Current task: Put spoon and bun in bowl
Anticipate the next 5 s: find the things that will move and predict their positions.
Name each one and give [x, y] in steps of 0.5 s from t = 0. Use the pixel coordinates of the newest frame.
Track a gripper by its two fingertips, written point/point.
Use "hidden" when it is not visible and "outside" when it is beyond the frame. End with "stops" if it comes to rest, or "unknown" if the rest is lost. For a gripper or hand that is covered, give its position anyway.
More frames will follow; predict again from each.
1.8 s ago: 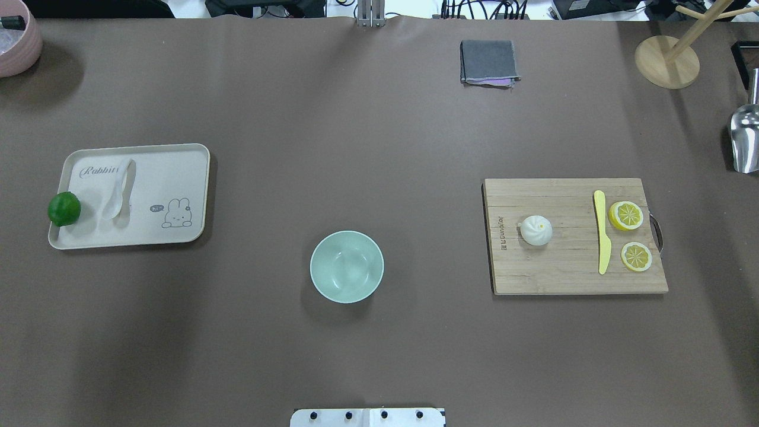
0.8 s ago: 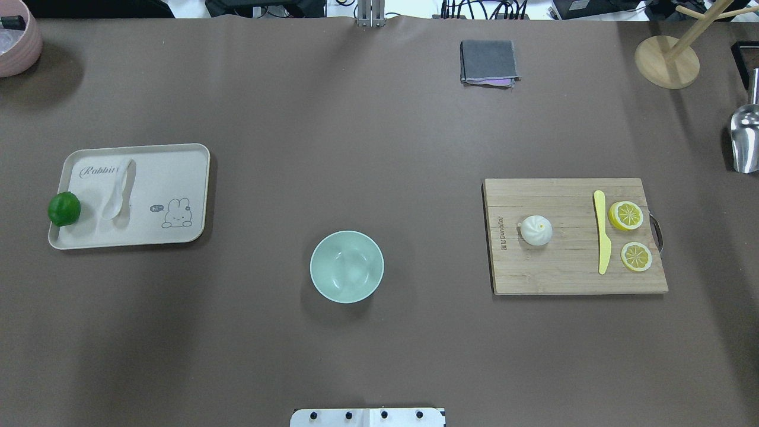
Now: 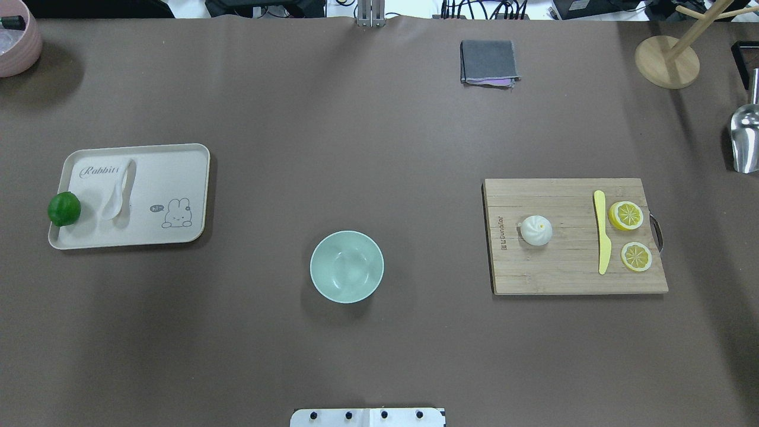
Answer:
robot's left gripper: outside outside outside/[24, 146] [44, 141]/[87, 147] [74, 143]/[115, 147] [92, 148]/[127, 150] [110, 162]/[138, 164] [116, 167]/[140, 168] [127, 172]/[142, 172] [130, 172]/[141, 173] [140, 167]/[146, 167]
robot's right gripper: outside outside [687, 179]/[735, 181] [620, 187]/[668, 190] [610, 190]/[658, 192] stops

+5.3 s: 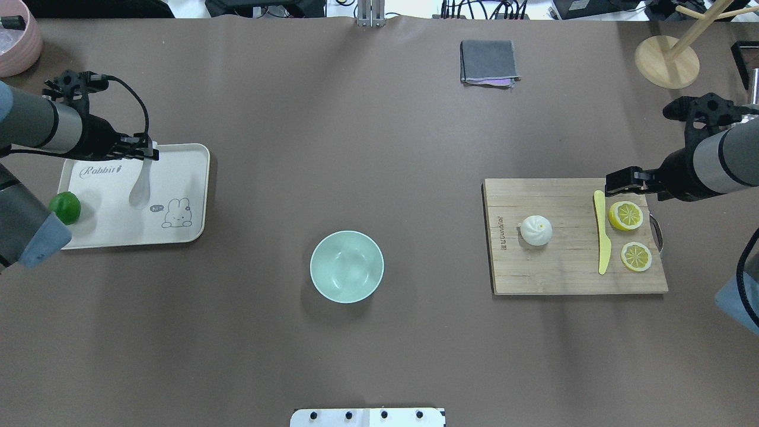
white ceramic spoon: [142, 180] [197, 187] [284, 224] [344, 254] [351, 268] [352, 256] stops
robot's left gripper: [154, 158]/[161, 157] [203, 162]/[210, 159] [284, 196]/[291, 193] [338, 225]/[344, 221] [344, 240]/[351, 237] [343, 245]/[359, 239] [304, 229]/[343, 219] [180, 182]/[219, 184] [20, 156]/[60, 172] outside/[30, 175] outside/[28, 177]
robot's right gripper: [608, 192]/[657, 195] [607, 192]/[656, 195] [606, 192]/[655, 195] [606, 192]/[654, 195] [605, 192]/[654, 195] [605, 193]/[653, 195] [591, 192]/[640, 194] [542, 199]/[590, 199] [515, 221]/[563, 222] [519, 228]/[563, 227] [523, 233]/[557, 232]

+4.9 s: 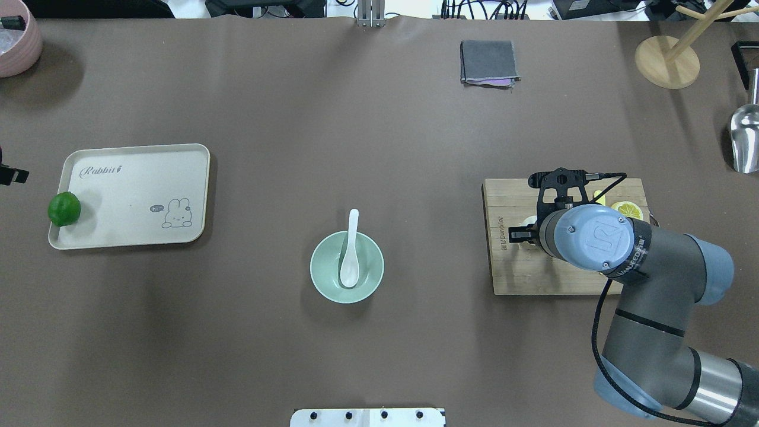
white steamed bun: [536, 230] [530, 228] [519, 222] hidden hidden hidden hidden [344, 279] stops
robot's left gripper: outside/[28, 177] outside/[28, 177] outside/[29, 177] outside/[30, 177] outside/[31, 178] outside/[33, 177] outside/[35, 177] outside/[35, 182] outside/[28, 187] outside/[14, 201] outside/[5, 212]
robot's right gripper: [523, 233]/[558, 231] [528, 232]/[544, 231] [491, 225]/[499, 226] [415, 249]/[420, 251] [358, 256]/[362, 258] [336, 264]/[343, 266] [316, 251]/[354, 265] [366, 193]/[418, 203] [515, 152]/[571, 145] [621, 139]/[679, 127] [701, 149]/[758, 134]

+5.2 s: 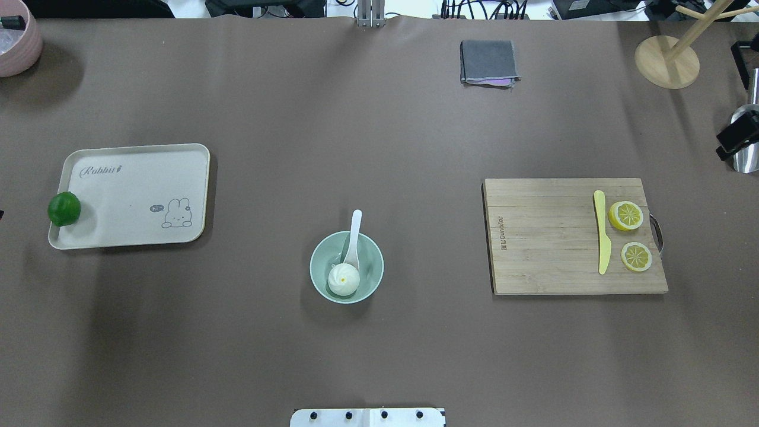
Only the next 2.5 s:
robot's left gripper: outside/[1, 219] outside outside outside outside outside
robot's right gripper: [725, 157]/outside outside outside outside outside outside

